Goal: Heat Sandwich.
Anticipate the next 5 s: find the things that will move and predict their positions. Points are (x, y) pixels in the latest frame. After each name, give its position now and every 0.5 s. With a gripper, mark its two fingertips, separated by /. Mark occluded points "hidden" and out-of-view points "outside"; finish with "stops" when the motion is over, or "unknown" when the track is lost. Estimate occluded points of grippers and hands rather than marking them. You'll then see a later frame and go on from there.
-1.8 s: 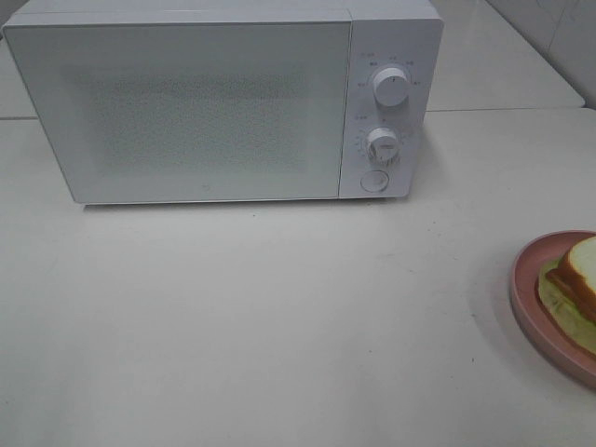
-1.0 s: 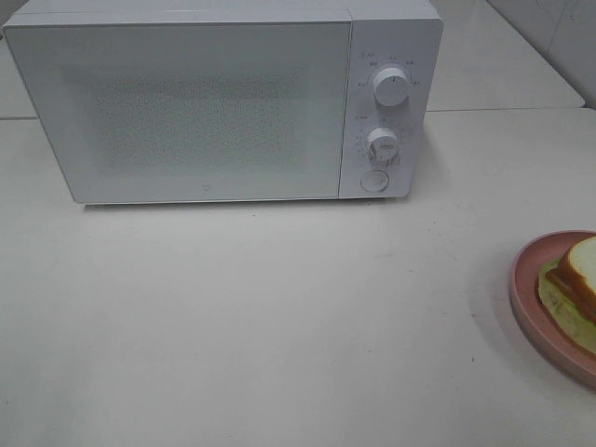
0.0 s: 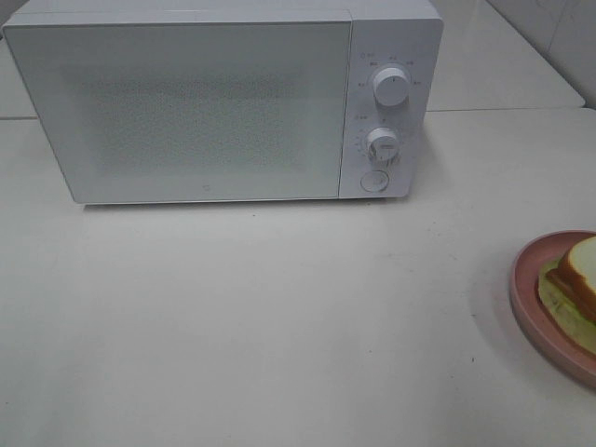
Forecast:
black robot gripper: outside outside (472, 133)/(476, 121) (392, 196)/(396, 184) (366, 219)/(371, 208) (361, 222)/(364, 211) (387, 199)/(385, 190) (402, 207)/(399, 198) (402, 216)/(400, 207) (386, 210)/(384, 201) (380, 191)/(379, 183)

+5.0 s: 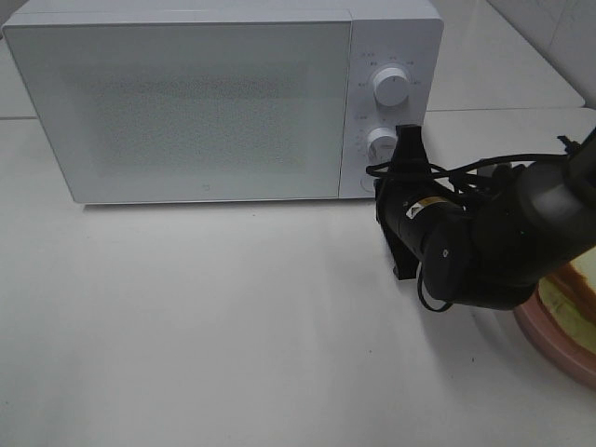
white microwave door: (190, 114) (190, 114) (190, 114) (188, 125) (156, 165) (101, 207) (91, 212) stops
black robot gripper: (380, 191)/(379, 183) (375, 186)/(375, 179) (374, 184)/(374, 177) (373, 183)/(373, 177) (372, 183)/(372, 177) (373, 184)/(373, 178) (374, 190)/(373, 183) (373, 207)/(372, 199) (366, 227)/(366, 217) (377, 255)/(386, 242) (435, 281)/(463, 268)

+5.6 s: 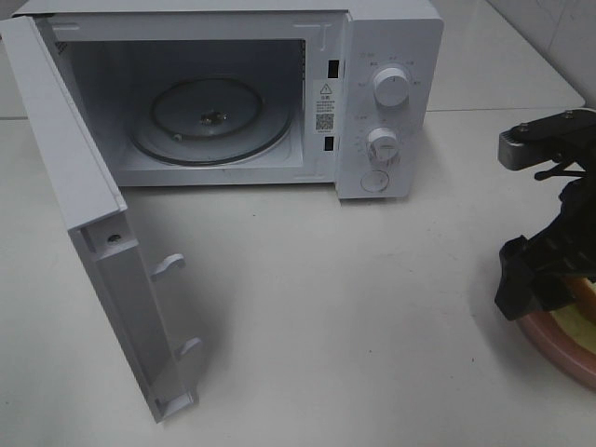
pink plate: (585, 310) (585, 310) (585, 310) (585, 310) (587, 309) (589, 305) (591, 292) (593, 275) (592, 258) (579, 251) (547, 247)
sandwich: (588, 292) (588, 292) (588, 292) (588, 292) (590, 292) (591, 289) (593, 280) hidden hidden (574, 236) (549, 231)
black robot gripper: (505, 311)/(555, 300) (512, 331)/(549, 309) (505, 357)/(535, 331) (501, 364)/(535, 333) (532, 346)/(540, 333) (538, 344)/(546, 331) (552, 336)/(559, 323) (570, 324)/(577, 312) (569, 316)/(574, 303) (558, 316)/(562, 302) (539, 315)/(542, 299)

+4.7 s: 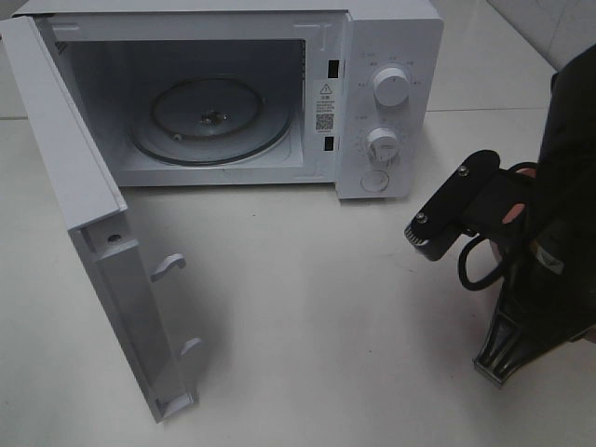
pink plate: (573, 250) (530, 245) (473, 245) (426, 243) (382, 241) (350, 241) (342, 230) (331, 226) (339, 217) (315, 207) (282, 197)
sandwich: (574, 236) (533, 229) (475, 228) (425, 226) (380, 223) (345, 222) (333, 211) (322, 208) (331, 201) (309, 192) (277, 183)
black robot gripper: (553, 317)/(557, 302) (530, 314)/(532, 298) (495, 314)/(497, 297) (463, 308)/(465, 292) (433, 301)/(435, 284) (414, 296)/(417, 278) (410, 280)/(413, 263) (409, 267)/(412, 250) (420, 250)/(423, 234) (393, 239)/(396, 223) (357, 228)/(360, 213)

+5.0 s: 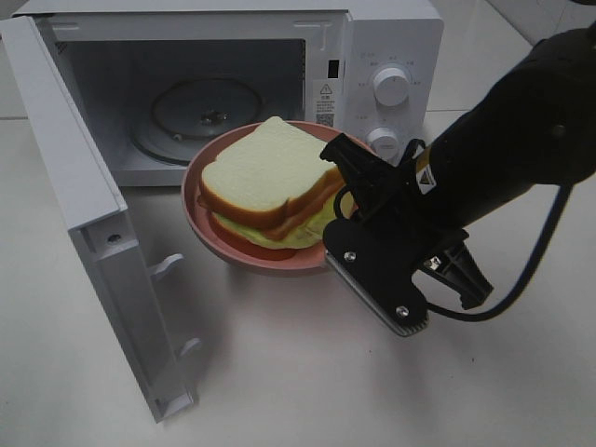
pink plate: (282, 197) (243, 176) (207, 156) (197, 133) (194, 125) (192, 120) (190, 115) (194, 123) stops
sandwich: (277, 183) (238, 162) (202, 142) (194, 120) (192, 112) (191, 107) (190, 102) (193, 112) stops
black robot gripper: (357, 228)/(360, 213) (307, 205)/(310, 190) (264, 183)/(267, 170) (242, 161)/(246, 149) (227, 153)/(230, 141) (214, 148)/(217, 136) (201, 143)/(203, 131) (197, 151)/(199, 139) (204, 156)/(205, 126) (224, 168)/(226, 134) (265, 173)/(267, 138)

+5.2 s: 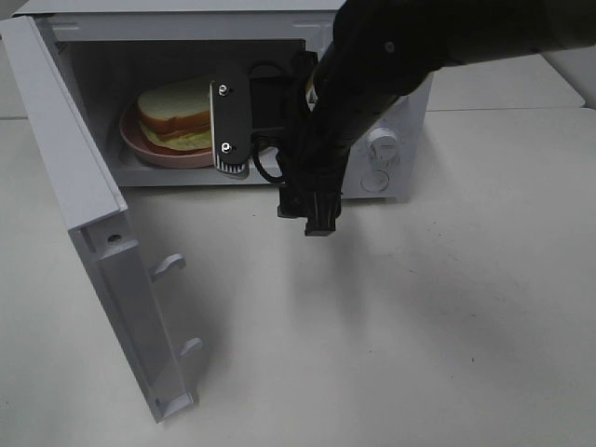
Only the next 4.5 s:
black robot gripper: (282, 175)/(284, 140) (342, 230)/(347, 194) (424, 261)/(434, 221) outside outside outside outside outside outside outside

